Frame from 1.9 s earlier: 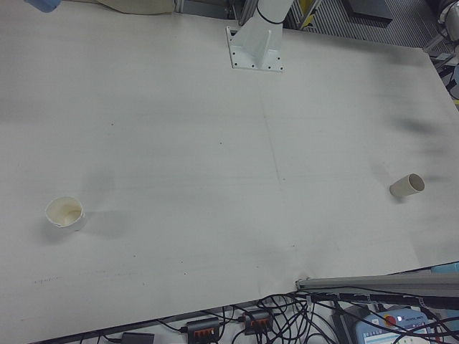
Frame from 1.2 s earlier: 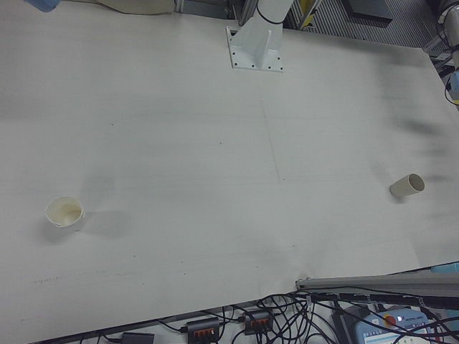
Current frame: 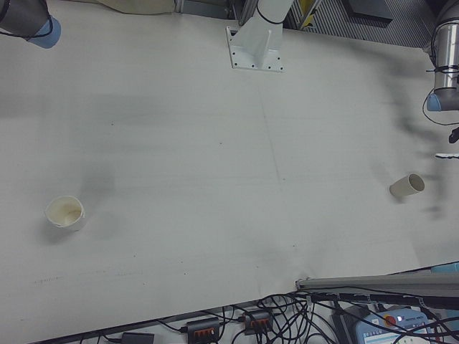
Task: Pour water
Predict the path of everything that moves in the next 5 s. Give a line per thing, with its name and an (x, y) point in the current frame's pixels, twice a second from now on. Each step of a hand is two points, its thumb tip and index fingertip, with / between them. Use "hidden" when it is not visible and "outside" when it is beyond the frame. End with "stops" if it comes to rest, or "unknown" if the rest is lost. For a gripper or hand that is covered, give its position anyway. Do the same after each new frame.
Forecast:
beige cup: (407, 186) (407, 186) (407, 186) (407, 186) (406, 185) (405, 183) (408, 182) (411, 182) (415, 182) (422, 181) (431, 179)
right robot hand: (435, 156)/(458, 192) (416, 158)/(441, 194) (407, 162)/(432, 197) (404, 166)/(427, 200) (399, 168)/(421, 201) (391, 168)/(410, 193) (391, 170)/(409, 191) (395, 173)/(413, 192) (399, 176)/(416, 193) (407, 176)/(425, 192) (417, 174)/(435, 189)

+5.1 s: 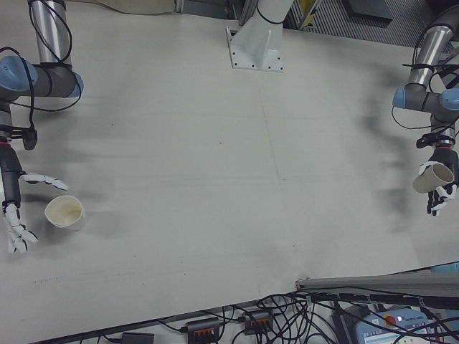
white paper cup: (65, 214) (65, 214) (67, 211) (70, 208) (72, 205) (72, 205) (72, 205) (73, 205) (73, 205) (74, 204) (85, 187)
beige cup: (432, 178) (437, 178) (439, 177) (440, 176) (441, 175) (442, 173) (444, 170) (445, 168) (445, 168) (446, 167) (433, 167)
left robot hand: (67, 188)/(37, 241) (82, 193)/(59, 239) (86, 190)/(63, 237) (88, 187)/(64, 234) (90, 183)/(64, 232) (90, 181)/(60, 233) (89, 179)/(55, 234) (89, 181)/(56, 233) (90, 187)/(64, 230) (91, 194)/(72, 228) (101, 178)/(87, 212)
right robot hand: (419, 173)/(437, 188) (424, 173)/(443, 188) (426, 172)/(445, 187) (427, 171)/(447, 186) (428, 170)/(448, 184) (429, 168)/(450, 182) (431, 165)/(452, 179) (432, 163)/(453, 178) (432, 163)/(453, 177) (433, 162)/(454, 177) (420, 162)/(440, 177)

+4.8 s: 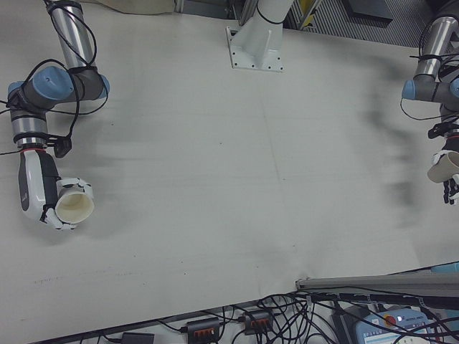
white paper cup: (74, 204) (97, 170) (120, 137) (143, 103) (203, 121) (262, 140) (295, 149) (271, 137) (245, 125) (230, 118) hidden
beige cup: (446, 167) (421, 167) (396, 168) (370, 168) (345, 162) (319, 155) (313, 150) (327, 157) (342, 165) (365, 168) (401, 167)
left robot hand: (92, 197)/(75, 226) (111, 159)/(100, 198) (130, 121)/(124, 169) (149, 83)/(148, 140) (210, 106)/(215, 153) (271, 130)/(282, 166) (303, 140)/(313, 172) (277, 126)/(283, 163) (250, 112)/(251, 154) (234, 104)/(232, 148) outside
right robot hand: (433, 162)/(454, 176) (408, 162)/(426, 177) (382, 161)/(397, 178) (357, 161)/(369, 178) (331, 155)/(341, 172) (306, 148)/(314, 165) (301, 143)/(308, 163) (314, 150)/(323, 170) (327, 158)/(338, 177) (350, 161)/(364, 180) (387, 160)/(402, 178)

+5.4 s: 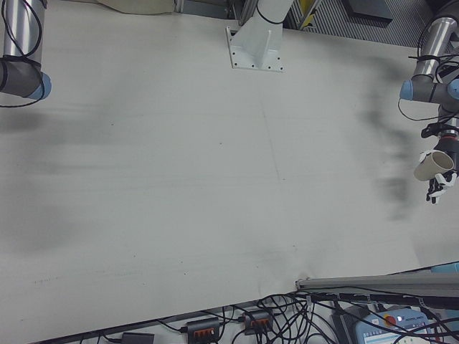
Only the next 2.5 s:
beige cup: (433, 166) (431, 168) (430, 169) (427, 171) (423, 173) (419, 174)
right robot hand: (420, 159)/(437, 176) (418, 162)/(435, 178) (416, 165)/(432, 180) (414, 165)/(430, 183) (411, 160)/(428, 188) (409, 156)/(426, 194)

